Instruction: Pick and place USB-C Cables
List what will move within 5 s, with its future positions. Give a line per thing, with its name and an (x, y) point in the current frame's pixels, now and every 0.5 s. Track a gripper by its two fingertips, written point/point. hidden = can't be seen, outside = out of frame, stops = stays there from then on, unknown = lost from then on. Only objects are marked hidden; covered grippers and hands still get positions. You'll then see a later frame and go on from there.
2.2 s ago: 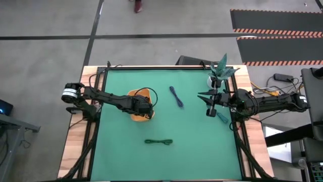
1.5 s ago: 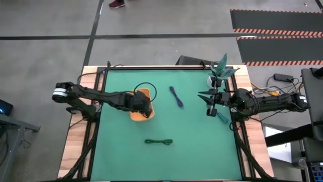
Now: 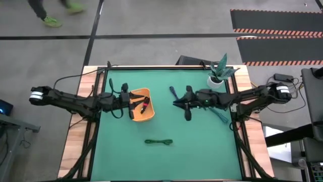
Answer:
navy blue bundled cable: (176, 97) (176, 97) (176, 97) (176, 97) (176, 97) (176, 97) (176, 97) (176, 97) (175, 97) (169, 98) (166, 99)
robot's left gripper: (144, 96)/(145, 99) (143, 94)/(144, 97) (142, 92)/(143, 95) (141, 93)/(142, 95) (141, 92)/(142, 95) (141, 92)/(142, 95) (141, 92)/(142, 95) (141, 92)/(142, 95) (138, 90)/(139, 93) stops
robot's right gripper: (172, 104)/(173, 102) (175, 101)/(176, 100) (172, 97)/(173, 95) (168, 97)/(172, 93) (171, 95)/(175, 91) (171, 96)/(175, 92) (172, 97)/(174, 95) (172, 96)/(173, 96) (171, 96)/(171, 95) (166, 96)/(166, 96) (164, 98)/(164, 98)

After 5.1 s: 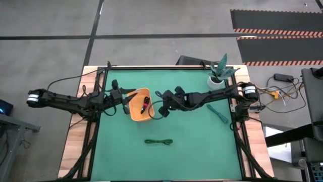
navy blue bundled cable: (165, 99) (160, 101) (153, 101) (147, 101) (141, 101) (145, 99) (143, 97) (141, 100) (142, 100) (137, 100) (138, 103)
robot's left gripper: (136, 89)/(137, 92) (135, 89)/(136, 92) (134, 88)/(135, 91) (132, 87)/(133, 90) (129, 85)/(130, 88) stops
robot's right gripper: (163, 99)/(164, 99) (158, 102)/(159, 101) (150, 100)/(150, 100) (145, 98)/(145, 98) (139, 102)/(139, 101) (145, 99)/(145, 98) (142, 98)/(142, 97) (138, 99)/(138, 99) (139, 99)/(140, 99) (134, 98)/(134, 98) (136, 103)/(137, 103)

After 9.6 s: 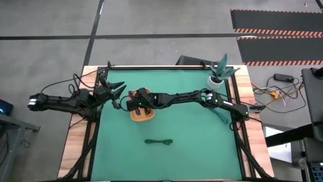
robot's left gripper: (125, 82)/(126, 85) (124, 82)/(125, 84) (123, 82)/(125, 84) (123, 82)/(125, 84) (123, 82)/(125, 84) (124, 82)/(125, 84) (125, 83)/(126, 85) (130, 87)/(131, 90) (138, 96)/(138, 98) (151, 108)/(151, 111) (164, 125)/(164, 128)
robot's right gripper: (132, 101)/(133, 101) (132, 101)/(133, 101) (133, 101)/(133, 101) (132, 101)/(134, 101) (132, 101)/(134, 101) (135, 104)/(135, 103) (146, 119)/(146, 118) (157, 119)/(158, 117) (172, 114)/(172, 112) (187, 114)/(187, 114) (201, 109)/(201, 109)

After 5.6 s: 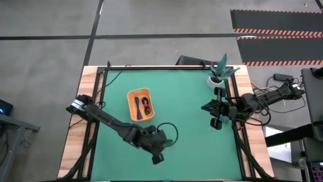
dark green bundled cable: (158, 142) (158, 142) (158, 142) (158, 141) (158, 141) (157, 135) (153, 120) (149, 105) (143, 97) (136, 99) (138, 99)
robot's left gripper: (163, 145)/(164, 148) (158, 143)/(159, 146) (158, 139)/(159, 146) (159, 138)/(160, 145) (161, 140)/(161, 143) (161, 141)/(161, 141) (158, 118)/(159, 118) (150, 96)/(151, 97) (140, 96)/(141, 96) (135, 98)/(135, 97) (139, 96)/(140, 96)
robot's right gripper: (203, 108)/(203, 108) (203, 108)/(203, 108) (202, 108)/(202, 108) (202, 108)/(202, 108) (202, 108)/(202, 108) (202, 108)/(202, 108) (202, 108)/(202, 108) (202, 108)/(202, 108) (201, 104)/(201, 104) (201, 102)/(201, 102) (200, 96)/(200, 96)

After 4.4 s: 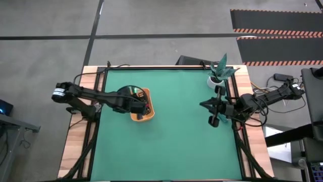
robot's left gripper: (135, 97)/(136, 97) (139, 95)/(139, 95) (139, 99)/(140, 98) (139, 100)/(139, 100) (140, 101)/(141, 101) (139, 101)/(140, 101) (137, 102)/(137, 102) stops
robot's right gripper: (201, 104)/(201, 104) (200, 96)/(200, 96) (201, 96)/(201, 96) (203, 92)/(203, 92) (207, 101)/(207, 101) stops

